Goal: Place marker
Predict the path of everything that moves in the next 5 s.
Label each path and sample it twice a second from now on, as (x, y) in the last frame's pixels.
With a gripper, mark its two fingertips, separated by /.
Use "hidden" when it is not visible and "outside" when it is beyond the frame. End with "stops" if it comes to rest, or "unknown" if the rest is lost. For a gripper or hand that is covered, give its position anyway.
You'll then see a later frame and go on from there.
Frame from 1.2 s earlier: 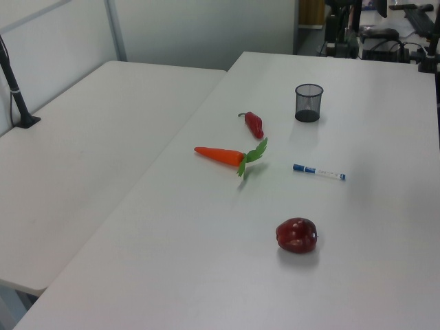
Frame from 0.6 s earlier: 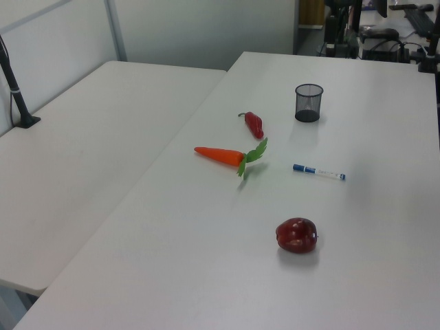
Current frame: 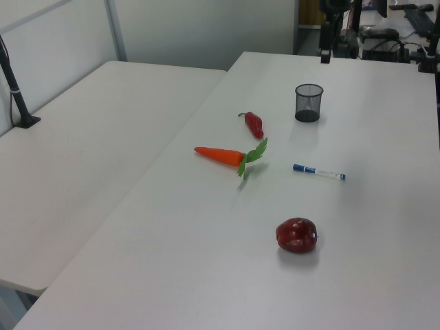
blue and white marker: (319, 172) (319, 172) (319, 172) (319, 172) (319, 172) (319, 170) (317, 156) (319, 120) (325, 82) (320, 59) (306, 58)
gripper: (332, 50)/(325, 63) (321, 81)/(314, 96) (310, 120)/(302, 136) (310, 143)/(302, 160) (310, 161)/(304, 174) (307, 167)/(306, 171) (305, 157)/(303, 160) (305, 118)/(303, 120) (316, 78)/(313, 80) (313, 48)/(310, 50) (298, 46)/(295, 48)

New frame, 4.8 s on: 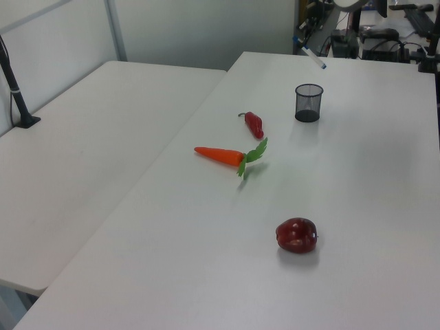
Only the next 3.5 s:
blue and white marker: (309, 53) (301, 67) (298, 79) (305, 95) (305, 99) stops
gripper: (302, 45)/(300, 46) (294, 57)/(291, 58) (291, 72)/(289, 74) (293, 70)/(287, 74) (297, 63)/(282, 73) (283, 70)/(270, 82) (310, 68)/(300, 83) (337, 51)/(331, 67)

